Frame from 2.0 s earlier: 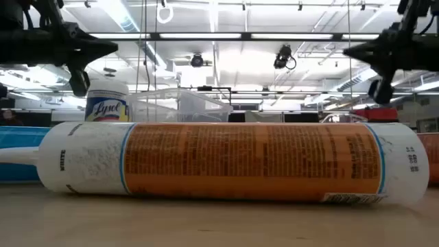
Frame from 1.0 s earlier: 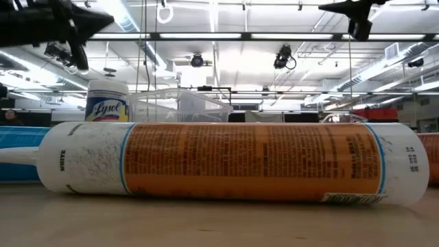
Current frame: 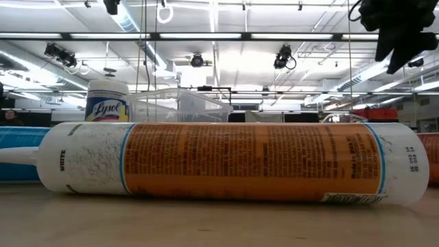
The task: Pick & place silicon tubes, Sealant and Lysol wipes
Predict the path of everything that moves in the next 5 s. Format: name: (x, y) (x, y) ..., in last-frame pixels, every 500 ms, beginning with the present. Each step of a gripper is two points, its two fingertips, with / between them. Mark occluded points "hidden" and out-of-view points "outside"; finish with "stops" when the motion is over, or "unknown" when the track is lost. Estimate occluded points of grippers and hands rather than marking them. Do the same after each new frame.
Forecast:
blue and white silicone tube: hidden hidden hidden hidden hidden (405, 123) (362, 54) (309, 3) (253, 1) (247, 2) (221, 5)
robot's right gripper: (378, 64)/(390, 75) (379, 89)/(389, 97) (395, 126)/(408, 124) (407, 163)/(425, 160) (405, 168)/(416, 170) (386, 143)/(395, 151) (313, 50)/(320, 69) outside/(277, 15) outside outside outside/(213, 2)

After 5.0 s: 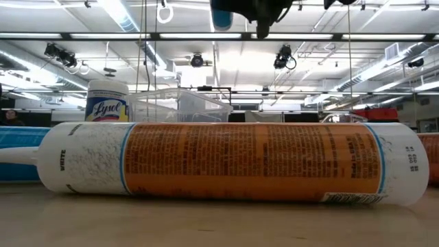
blue and white silicone tube: (221, 5) (220, 5) (219, 5) (219, 5) (220, 6) (220, 7) (220, 9) (220, 11) (224, 13) (239, 3) (256, 1)
robot's right gripper: outside/(213, 2) outside/(211, 3) outside/(211, 1) outside/(211, 2) outside/(211, 3) outside/(211, 5) outside/(211, 5) outside/(212, 9) outside/(249, 16) outside outside/(277, 2)

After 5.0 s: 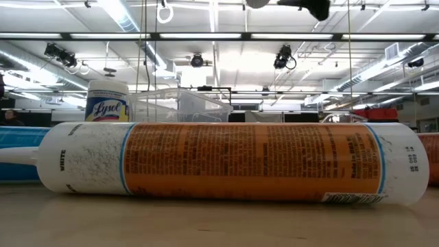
blue and white silicone tube: (256, 1) (257, 3) (259, 3) (259, 3) (260, 3) (262, 2) (263, 1) (263, 1) (270, 4) (286, 16) (296, 55)
robot's right gripper: outside/(277, 2) outside outside outside outside outside outside outside outside outside/(275, 11) (285, 41)/(295, 47)

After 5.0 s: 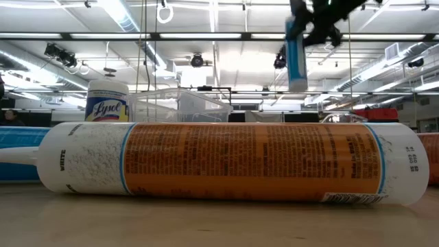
blue and white silicone tube: (296, 55) (299, 95) (295, 103) (291, 111) (288, 116) (285, 117) stops
robot's left gripper: outside outside outside outside outside outside outside outside outside outside (140, 9)/outside
robot's right gripper: (285, 41)/(295, 47) (291, 73)/(303, 78) (285, 92)/(297, 94) (280, 99)/(292, 101) (278, 108)/(290, 109) (271, 113)/(288, 115) (269, 110)/(286, 112) (269, 105)/(290, 107) (275, 78)/(297, 81) (277, 22)/(287, 38) (290, 7)/(291, 19)

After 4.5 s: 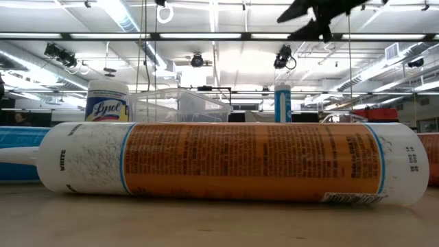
orange and white sealant tube: (226, 162) (226, 162) (226, 162) (224, 162) (219, 161) stops
blue and white silicone tube: (55, 154) (55, 154) (55, 154) (55, 155) (54, 155) (55, 154) (55, 147) (59, 134) (68, 113) (80, 98) (94, 92)
robot's left gripper: outside (140, 9)/outside (58, 48)/(40, 6) (2, 117)/outside outside outside outside outside (13, 118)/outside (36, 90)/(7, 81) (50, 88)/(27, 81)
robot's right gripper: (277, 22)/(287, 38) (290, 7)/(291, 19) outside/(286, 23) outside/(279, 31) outside/(274, 30) outside/(274, 30) outside/(275, 31) outside/(276, 21) outside/(277, 10) outside/(276, 10) (290, 5)/(290, 41)

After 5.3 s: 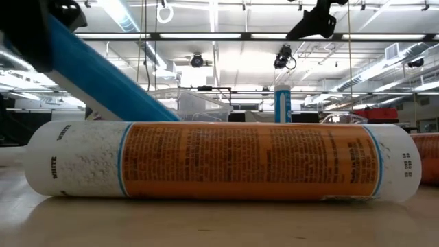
blue and white silicone tube: (104, 88) (129, 78) (120, 132) (117, 154) (117, 154) (128, 137) (147, 108) (167, 65) (189, 3) hidden hidden
robot's left gripper: (64, 81)/(47, 73) (102, 66)/(94, 55) (105, 68)/(100, 60) (161, 91)/(168, 74) (145, 160)/(146, 164) (144, 174)/(143, 178) (173, 136)/(175, 136) (198, 76)/(206, 69) outside outside outside
robot's right gripper: (289, 2)/(288, 39) (288, 21)/(287, 54) (287, 19)/(286, 52) (302, 3)/(296, 44) (305, 5)/(300, 44) (305, 12)/(303, 49) (332, 14)/(329, 48) outside/(329, 24) outside outside outside

